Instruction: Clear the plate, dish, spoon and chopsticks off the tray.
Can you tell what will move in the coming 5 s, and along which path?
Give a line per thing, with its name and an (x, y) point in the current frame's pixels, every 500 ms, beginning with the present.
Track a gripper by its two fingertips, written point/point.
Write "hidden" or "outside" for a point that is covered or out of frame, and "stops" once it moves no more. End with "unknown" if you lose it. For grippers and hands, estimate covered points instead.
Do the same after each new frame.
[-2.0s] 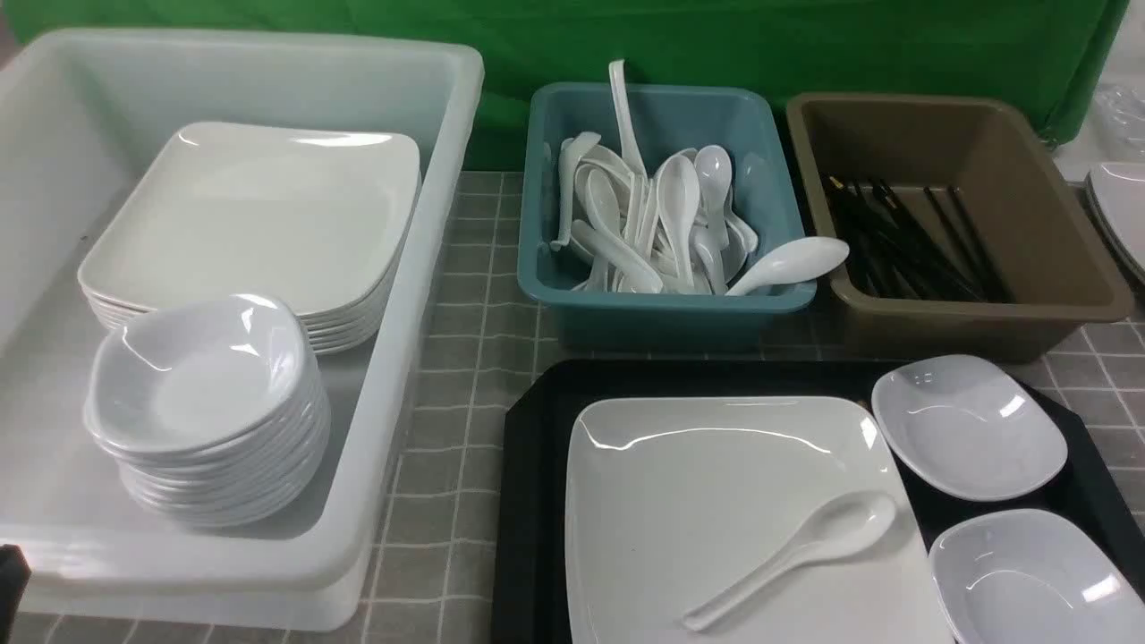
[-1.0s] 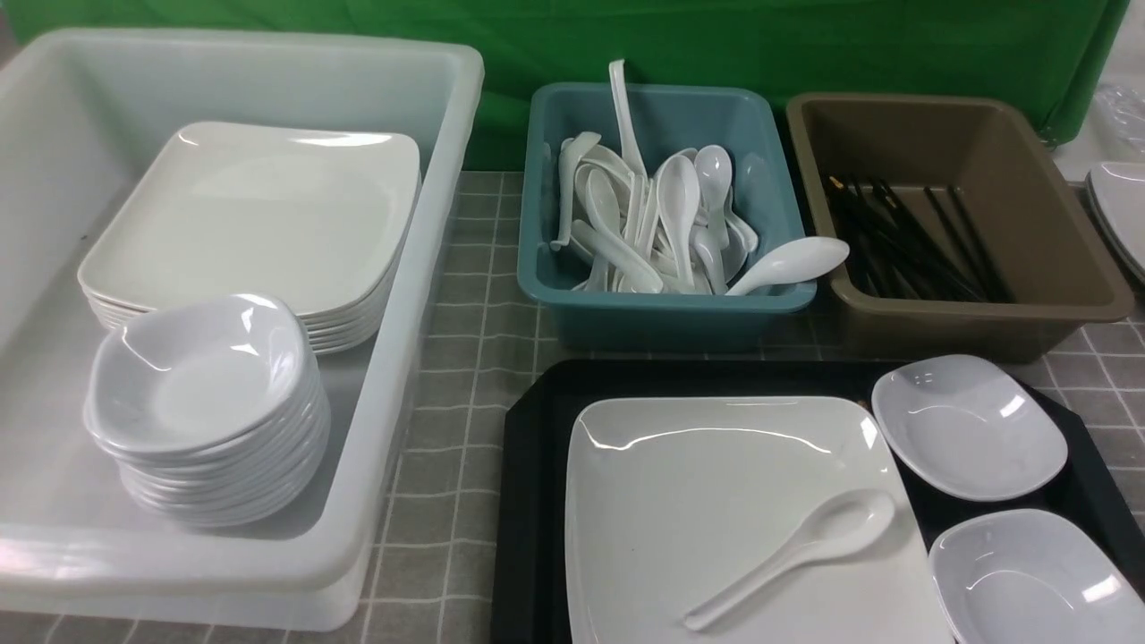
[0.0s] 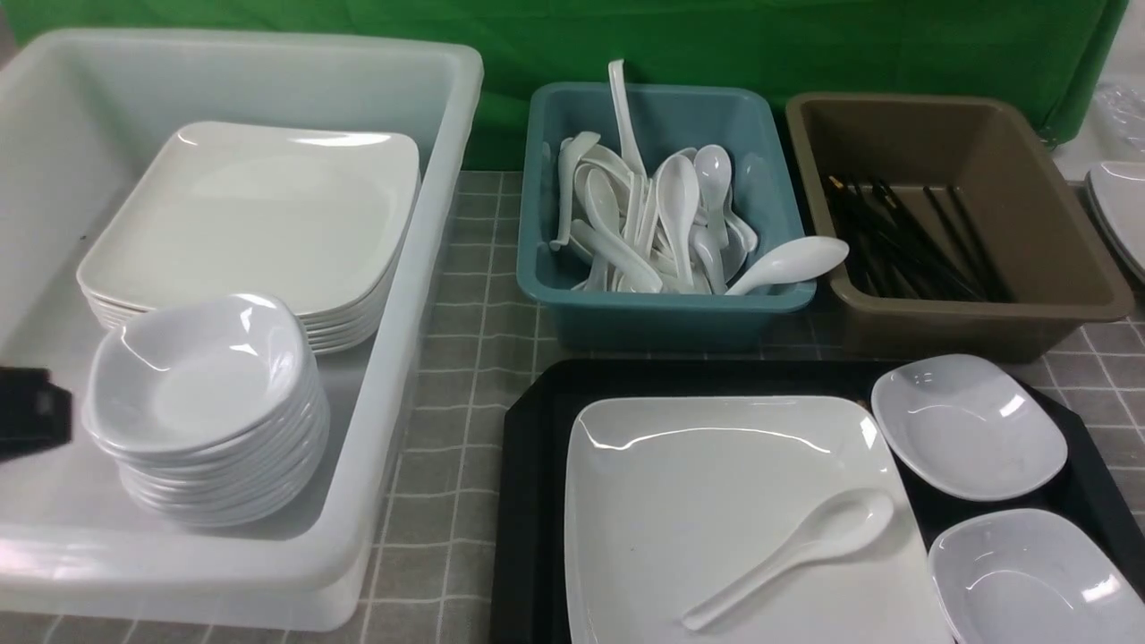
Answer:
white soup spoon: (798, 556) (798, 556) (798, 556) (816, 430) (834, 304) (786, 131) (703, 216) (684, 247) (694, 245) stops
small white dish: (1041, 590) (1041, 590) (1041, 590) (1041, 590) (1041, 590) (1041, 590) (1041, 590) (1041, 590) (1041, 590) (971, 483) (854, 304)
robot's left gripper: (21, 410)/(22, 410) (447, 420)/(447, 420) (763, 546)/(765, 549) (725, 576)/(773, 642) (732, 561)/(741, 571) (695, 172)/(705, 177) (631, 208)/(678, 224) (549, 54)/(549, 54) (393, 51)/(393, 51) outside outside
robot's right gripper: outside outside outside outside outside outside outside outside outside/(1054, 628) outside/(1013, 639) (1075, 506)/(1086, 499)

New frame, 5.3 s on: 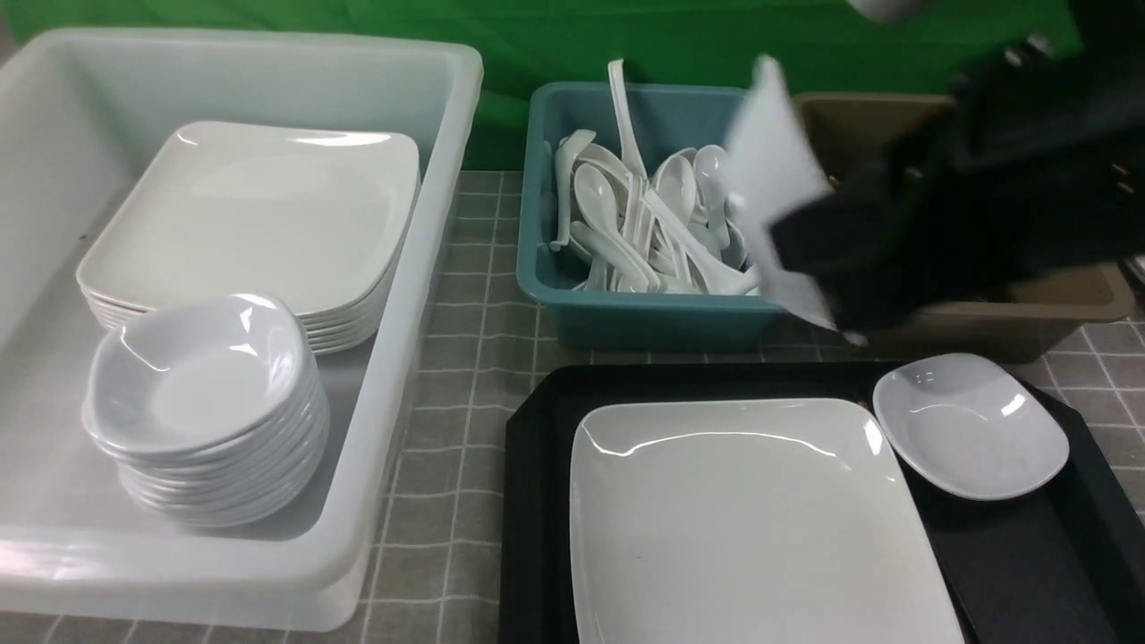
small white dish: (784, 197) (456, 276) (129, 354) (191, 361) stops
small white dish: (970, 426) (970, 426) (970, 426) (970, 426) (970, 426) (958, 371) (946, 316) (779, 235) (304, 265) (166, 339) (187, 358)
robot's left gripper: outside outside outside outside (222, 472)/(222, 472) (238, 473)/(238, 473) (238, 468)/(238, 469) (62, 391)/(62, 391) outside outside (218, 432)/(219, 432)
robot's right gripper: (810, 218)/(821, 211) (241, 323)/(249, 312) (145, 393)/(161, 365) (413, 221)/(460, 151) (1040, 450)/(1081, 412) (948, 514)/(993, 459) (958, 456)/(966, 446) (785, 239)/(793, 230) (188, 281)/(197, 269) (126, 370)/(168, 310) outside

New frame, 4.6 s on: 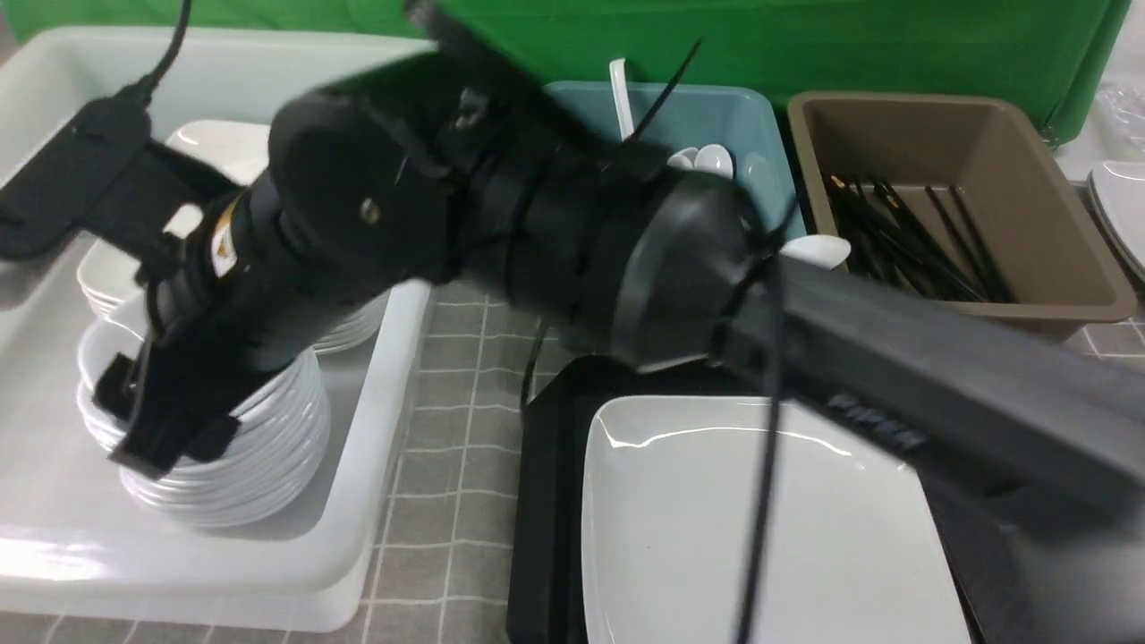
large white square plate: (762, 538) (762, 538) (762, 538) (762, 538) (754, 536) (719, 524) (719, 524) (712, 499) (705, 474) (713, 417) (697, 234)
black chopstick with gold band: (932, 529) (932, 529) (932, 529) (936, 529) (932, 529) (909, 529) stops
robot's left gripper: outside (308, 436)/(308, 436) (517, 443)/(517, 443) (478, 435)/(479, 435) (457, 435)/(457, 435) (450, 427)/(451, 427) (449, 428)/(449, 428) (443, 436)/(443, 436) (420, 415)/(420, 415) (203, 275)/(203, 275) (96, 251)/(96, 251)
robot's right gripper: (139, 388)/(202, 301) (911, 17)/(914, 15) outside outside (920, 642)/outside (895, 629)/(929, 629) (877, 638)/(928, 641) (891, 600)/(908, 601) (910, 493)/(918, 494) (922, 370)/(930, 370) (944, 186)/(952, 187)

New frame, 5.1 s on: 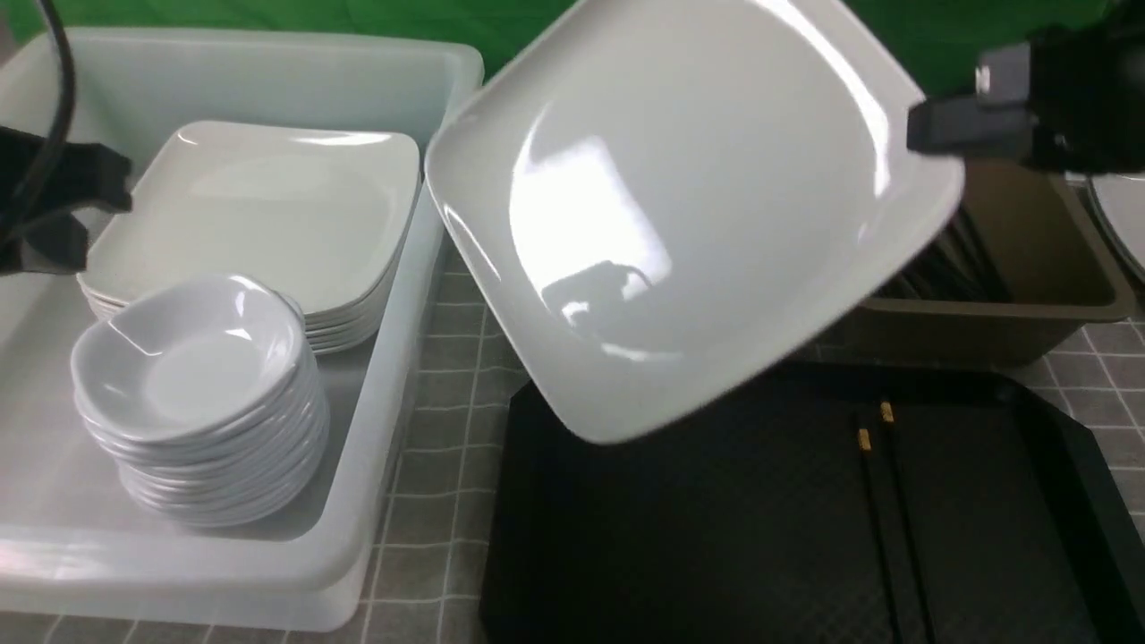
large white square plate: (692, 191) (400, 67) (274, 54) (259, 115) (292, 175) (268, 200) (249, 215) stops
black chopstick with gold band: (909, 529) (909, 529) (909, 529) (909, 529) (909, 529) (909, 529) (909, 529) (909, 529) (912, 530) (929, 533) (922, 391)
robot's left gripper: (66, 249)/(66, 249) outside outside outside outside outside outside (181, 280)/(181, 280) (513, 517)/(514, 517) (506, 499)/(506, 499) (509, 427)/(509, 427)
robot's right gripper: (936, 120)/(944, 121) outside (431, 40)/(438, 45) (425, 122)/(431, 126) (423, 123)/(440, 135) (409, 150)/(430, 166) (425, 133)/(467, 154) (917, 199)/(935, 196) (926, 517)/(980, 508) (932, 533)/(942, 531) (1003, 320)/(1013, 318)

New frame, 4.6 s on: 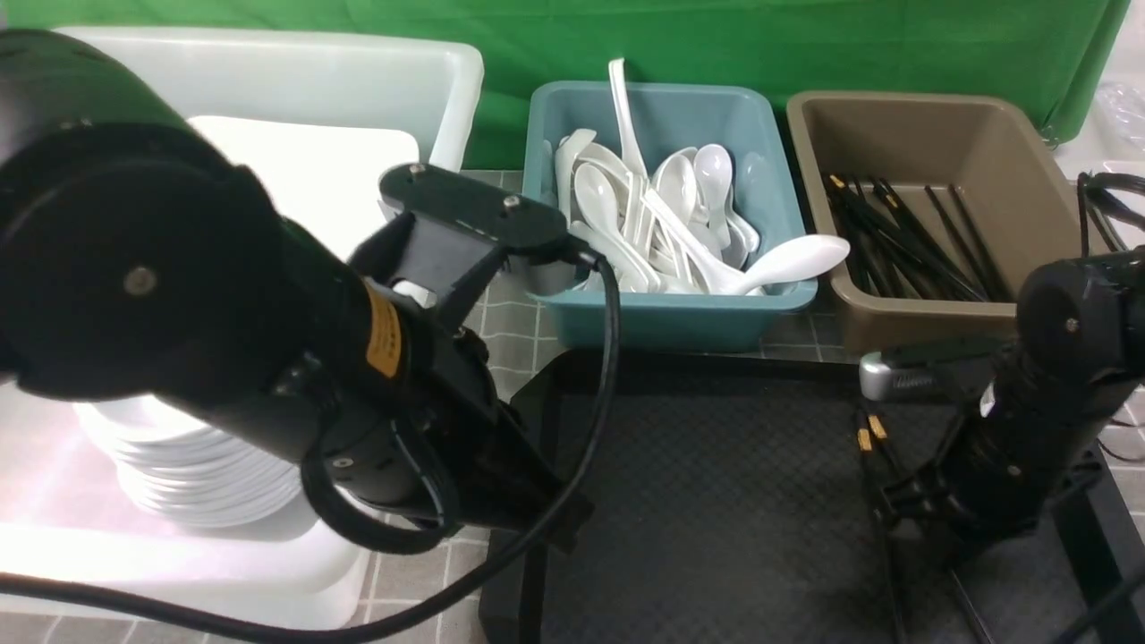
black chopstick with gold band: (932, 533) (920, 356) (908, 179) (910, 235) stops
black chopstick with gold band: (882, 549) (882, 549) (882, 549) (882, 549) (885, 549) (895, 446) (906, 317) (912, 240) stops
robot's left gripper: (501, 493)/(502, 494) (531, 394)/(531, 394) (698, 174)/(698, 174) (529, 216)/(529, 216) (501, 261)/(501, 261) (516, 238)/(516, 238) (655, 50)/(655, 50) (555, 121)/(555, 122) (304, 315)/(304, 315) (163, 479)/(163, 479) (163, 480)/(163, 480)
robot's right gripper: (938, 539)/(947, 538) (1007, 224)/(1017, 222) (928, 139)/(943, 137) (989, 271)/(1011, 267) (870, 525)/(929, 508) (925, 322)/(934, 319) (970, 53)/(990, 49) (1102, 23)/(1122, 19) outside outside outside

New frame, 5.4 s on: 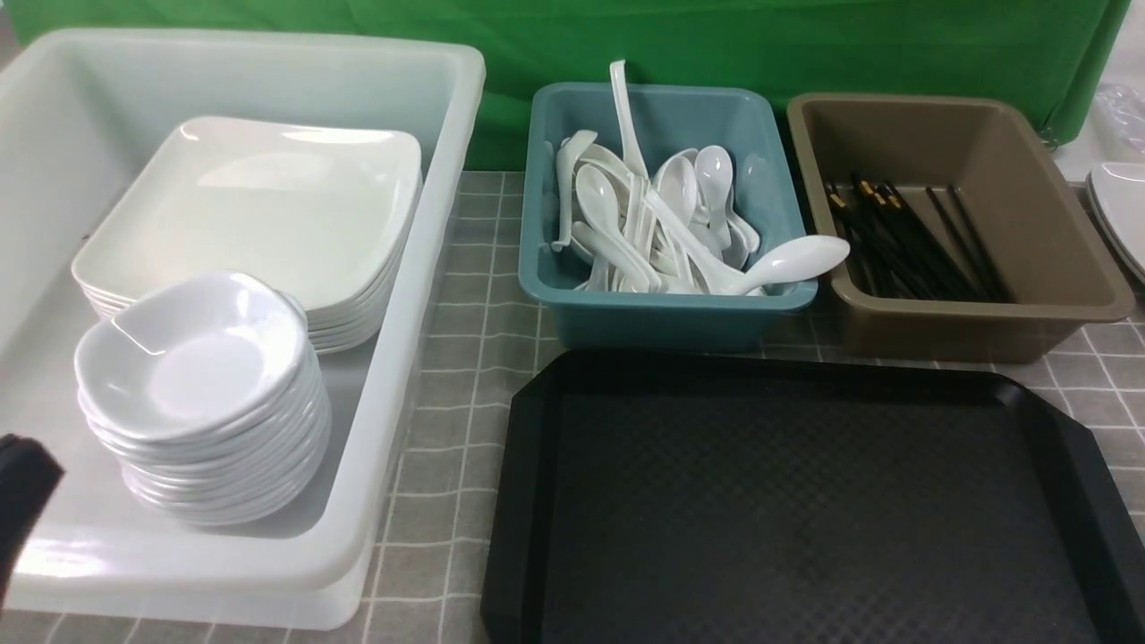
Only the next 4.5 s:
robot's left gripper: (52, 462)/(52, 462) (12, 557)/(12, 557) (23, 573)/(23, 573) stops

